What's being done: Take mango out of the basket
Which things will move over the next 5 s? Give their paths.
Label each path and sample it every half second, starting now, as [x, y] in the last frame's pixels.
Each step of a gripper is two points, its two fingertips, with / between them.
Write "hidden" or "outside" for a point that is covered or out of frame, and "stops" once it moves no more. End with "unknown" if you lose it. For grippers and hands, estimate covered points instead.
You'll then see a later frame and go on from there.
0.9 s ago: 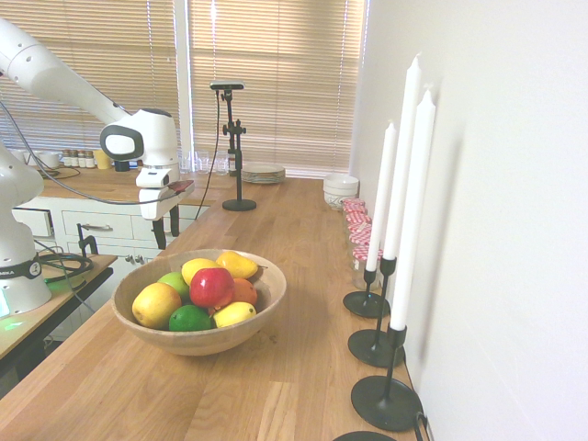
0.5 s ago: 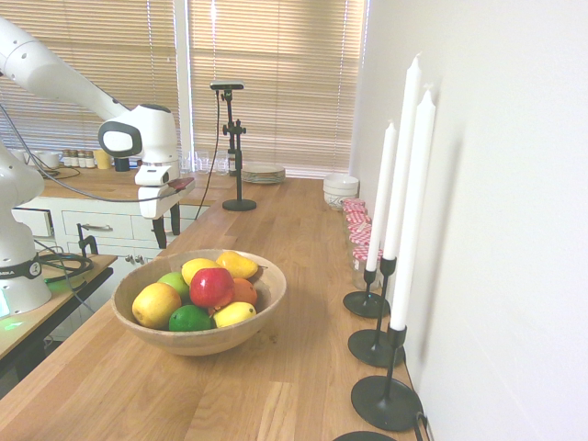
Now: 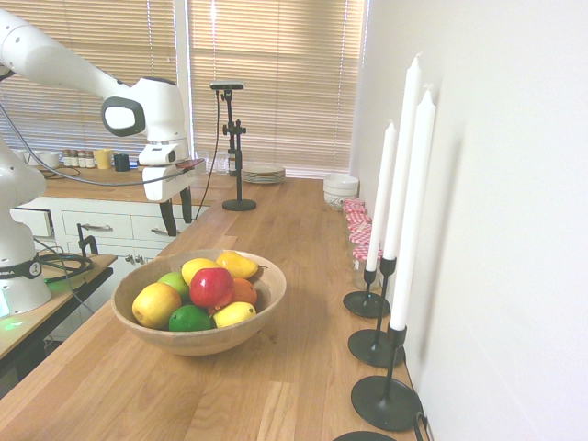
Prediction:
yellow mango: [201, 273] [201, 273] [201, 273] [202, 273] [202, 273] [201, 273] [202, 268] [221, 210] [241, 185] [245, 202] [245, 226]
orange-yellow mango: [236, 265] [236, 265] [236, 265] [236, 265] [236, 265] [234, 267] [230, 272] [223, 280] stops
robot gripper: [173, 236]/[188, 223] [190, 238]/[211, 222] [182, 259]/[208, 239] [183, 278]/[211, 256] [188, 290]/[215, 267] [190, 289]/[214, 270] [196, 280]/[216, 265] [217, 219]/[232, 203] [241, 191]/[248, 178] [246, 208]/[252, 195] [246, 233]/[252, 220]

